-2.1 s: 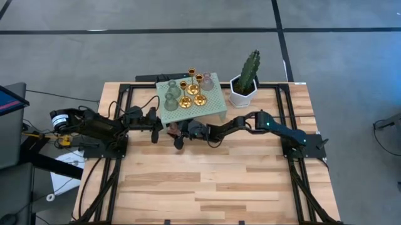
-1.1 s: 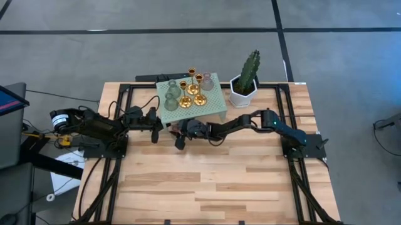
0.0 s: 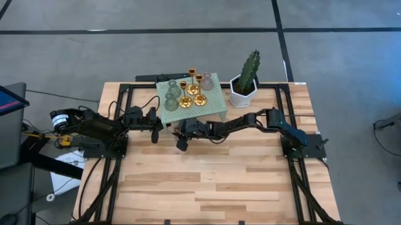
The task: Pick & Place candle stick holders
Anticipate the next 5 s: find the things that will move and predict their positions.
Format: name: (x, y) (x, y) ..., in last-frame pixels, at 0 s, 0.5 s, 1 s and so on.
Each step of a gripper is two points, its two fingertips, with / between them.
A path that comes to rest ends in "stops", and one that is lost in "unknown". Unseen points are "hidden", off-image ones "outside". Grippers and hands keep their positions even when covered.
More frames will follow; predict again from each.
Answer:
pink glass candle holder: (179, 131) (187, 136) (199, 134) (208, 122) (213, 106) (214, 97) stops
right gripper: (172, 133)/(177, 126) (180, 139)/(184, 132) (191, 137)/(197, 130) (200, 124)/(206, 117) (205, 106)/(211, 100) (206, 95)/(213, 90) (206, 94)/(212, 89) (207, 95)/(216, 85) (219, 103)/(227, 91) (227, 113)/(230, 108) (233, 117)/(233, 116)

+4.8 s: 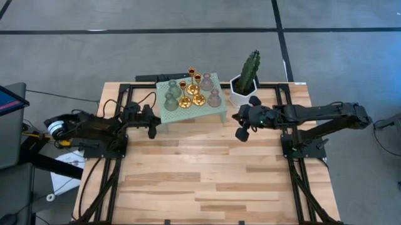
left gripper: (167, 121)/(167, 119) (161, 122)/(161, 121) (159, 125)/(159, 124) (157, 137)/(157, 136) (155, 145)/(155, 144) (155, 146)/(155, 144) (155, 144)/(155, 143) (153, 142)/(153, 141) (152, 140)/(152, 139) (153, 138)/(153, 137) (157, 146)/(157, 145)
right gripper: (232, 117)/(232, 116) (236, 117)/(236, 116) (244, 122)/(244, 120) (252, 126)/(252, 125) (257, 129)/(257, 127) (255, 137)/(255, 135) (253, 143)/(253, 142) (253, 143)/(253, 142) (253, 141)/(253, 140) stops

